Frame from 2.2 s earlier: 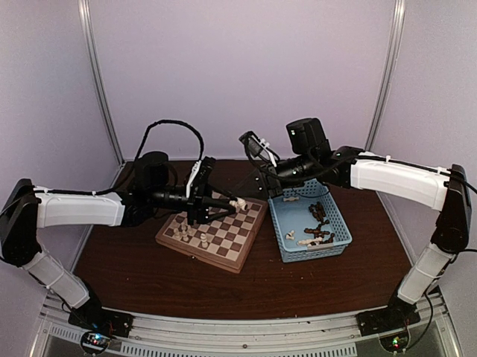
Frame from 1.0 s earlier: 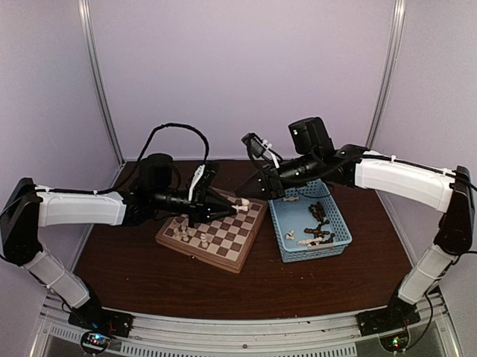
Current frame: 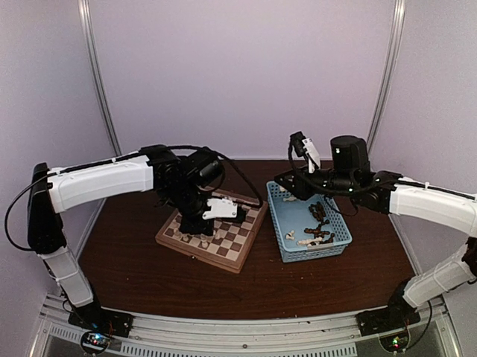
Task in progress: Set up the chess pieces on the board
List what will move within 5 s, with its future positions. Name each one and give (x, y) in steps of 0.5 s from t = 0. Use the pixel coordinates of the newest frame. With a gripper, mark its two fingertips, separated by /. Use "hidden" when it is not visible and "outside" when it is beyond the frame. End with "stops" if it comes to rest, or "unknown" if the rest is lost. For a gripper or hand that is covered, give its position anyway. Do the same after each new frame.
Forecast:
white chess bishop: (203, 237) (208, 241) (210, 243) stops
short white chess piece: (282, 188) (290, 188) (291, 188) (291, 188) (291, 188) (290, 188) (273, 198) hidden hidden hidden hidden
robot's left gripper: (211, 231)/(211, 235) (214, 236)/(213, 239) (211, 240)/(210, 243) (211, 240)/(210, 245) (212, 238)/(208, 248) (220, 215)/(219, 228) (220, 179)/(229, 191) (205, 165)/(218, 173) (180, 171)/(197, 179) (174, 175)/(192, 184) (175, 177)/(192, 186)
robot's right gripper: (276, 179)/(278, 178) (285, 181)/(288, 180) (287, 179)/(290, 178) (287, 180)/(290, 178) (287, 179)/(290, 178) (285, 179)/(288, 178) (268, 189)/(270, 188) (230, 224)/(232, 221) (216, 223)/(219, 221) (219, 220)/(222, 218) (220, 223)/(224, 221)

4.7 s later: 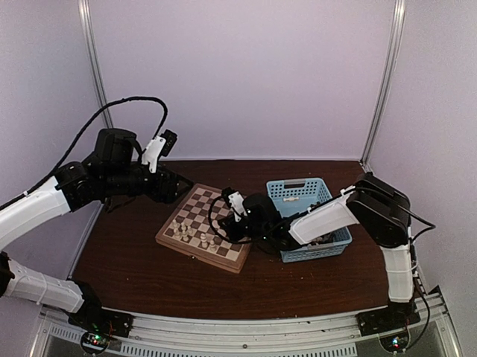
short white chess piece: hidden hidden hidden (224, 228) (224, 228) (224, 228) (224, 228) (224, 228) (213, 222) (194, 211) (166, 219)
robot's left gripper: (175, 175)/(192, 184) (175, 178)/(192, 187) (170, 182)/(194, 193) (176, 190)/(200, 199) (201, 202)/(218, 208) (215, 210)/(230, 216) (215, 219)/(229, 225) (219, 223)/(227, 226) (221, 226)/(224, 227) (205, 210)/(208, 211) (162, 214)/(166, 215)
robot's right gripper: (220, 222)/(223, 220) (220, 223)/(225, 221) (219, 217)/(227, 213) (254, 179)/(264, 175) (280, 189)/(293, 183) (280, 193)/(295, 187) stops

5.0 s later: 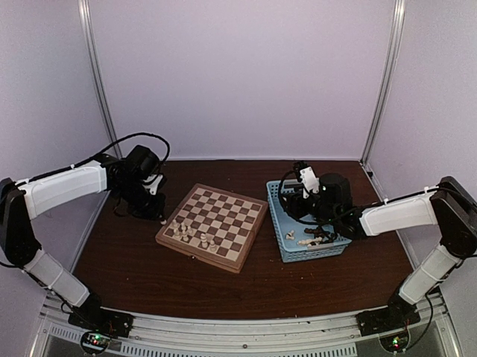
short white chess piece: (163, 221) (167, 228) stops
robot's left gripper: (161, 218)/(164, 219) (165, 227)/(168, 227) (168, 229)/(171, 229) (167, 230)/(170, 230) (165, 230)/(173, 230) (161, 225)/(170, 226) (161, 206)/(175, 206) (187, 196)/(204, 188) (194, 196)/(210, 188) (178, 193)/(198, 186) (170, 187)/(188, 180)
robot's right gripper: (280, 195)/(295, 189) (280, 195)/(295, 189) (280, 196)/(295, 190) (279, 197)/(294, 191) (279, 196)/(294, 190) (279, 197)/(294, 190) (279, 197)/(294, 190) (279, 197)/(294, 191) (287, 189)/(304, 187) (291, 193)/(304, 195) (297, 191)/(303, 195)

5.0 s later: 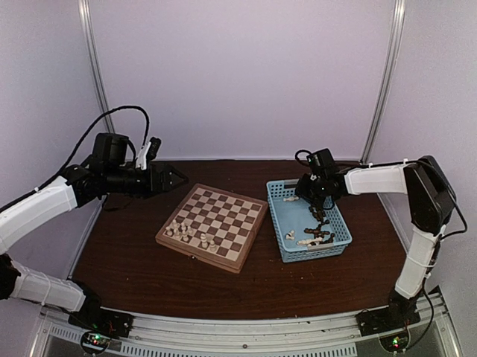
tall white chess piece: (291, 199) (291, 199) (289, 198) (289, 197) (293, 204) (298, 208) (298, 212) (294, 219) (290, 225) stops
robot's left gripper: (169, 187)/(188, 180) (169, 186)/(188, 181) (169, 188)/(188, 184) (169, 191)/(189, 188) (169, 192)/(189, 189) (171, 191)/(191, 187) (171, 191)/(191, 187) (171, 192)/(191, 188) (172, 193)/(191, 189) (175, 196)/(193, 191) (177, 194)/(196, 188)
robot's right gripper: (297, 191)/(303, 195) (299, 193)/(304, 198) (294, 194)/(299, 200) (291, 193)/(296, 200) (299, 203)/(304, 208) (298, 193)/(307, 199) (296, 204)/(305, 207) (289, 207)/(298, 208) (281, 208)/(290, 208) (288, 214)/(297, 212) (283, 224)/(293, 219)

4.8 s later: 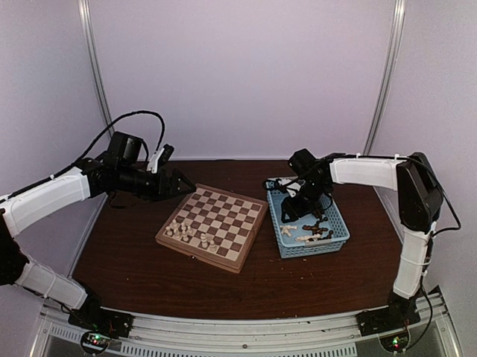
tall white chess piece: (288, 228) hidden hidden (284, 207) (284, 208) (284, 207) (284, 207) (284, 208) (285, 210) (290, 206) (283, 202)
white chess pawn: (287, 233) hidden hidden (281, 222) stops
robot's left gripper: (176, 194)/(195, 189) (178, 193)/(197, 188) (178, 190)/(197, 185) (180, 191)/(198, 184) (187, 190)/(203, 180) (187, 190)/(203, 179) (188, 191)/(203, 180) (188, 192)/(203, 181) (188, 193)/(203, 182) (188, 193)/(203, 181) (207, 191)/(222, 183)
robot's right gripper: (284, 221)/(293, 217) (282, 230)/(289, 225) (291, 224)/(292, 224) (293, 212)/(294, 211) (288, 207)/(296, 204) (280, 202)/(295, 202) (286, 199)/(301, 203) (283, 204)/(297, 208) (283, 206)/(291, 208) (290, 205)/(294, 206) (279, 195)/(282, 195)

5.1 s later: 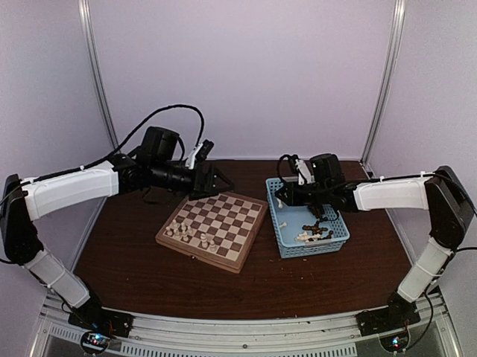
tall white chess piece: (279, 201) (275, 183) (270, 181) (269, 180) (268, 180) (264, 184) (258, 192) (253, 204) (252, 209) stops
robot's left gripper: (219, 193)/(234, 188) (252, 206)/(265, 205) (265, 196)/(274, 196) (269, 197)/(272, 196) (269, 195)/(274, 194) (270, 197)/(272, 197) (258, 207)/(260, 208) (251, 219)/(253, 221) (250, 223)/(251, 225) stops
robot's right gripper: (276, 194)/(279, 194) (272, 178)/(274, 178) (268, 176)/(270, 177) (267, 176)/(268, 177) (267, 177)/(268, 178) (265, 181)/(268, 182) (268, 183)/(272, 181) (268, 207)/(270, 203) (261, 209)/(264, 205) (258, 207)/(261, 203) (256, 207)/(258, 204)

